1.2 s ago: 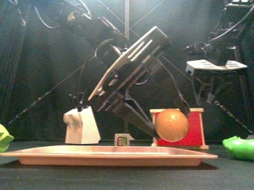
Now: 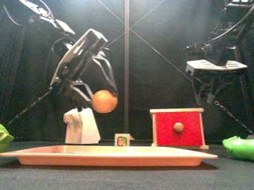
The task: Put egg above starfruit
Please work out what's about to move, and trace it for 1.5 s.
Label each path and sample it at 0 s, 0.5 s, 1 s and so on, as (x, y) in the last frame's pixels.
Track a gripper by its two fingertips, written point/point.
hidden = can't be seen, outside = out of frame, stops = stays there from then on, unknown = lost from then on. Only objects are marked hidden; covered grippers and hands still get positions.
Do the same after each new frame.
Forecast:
brown egg: (104, 102) (80, 107) (60, 122) (55, 129)
left gripper: (94, 107)/(116, 96) (71, 112)/(91, 102) (52, 126)/(69, 117) (46, 133)/(64, 124)

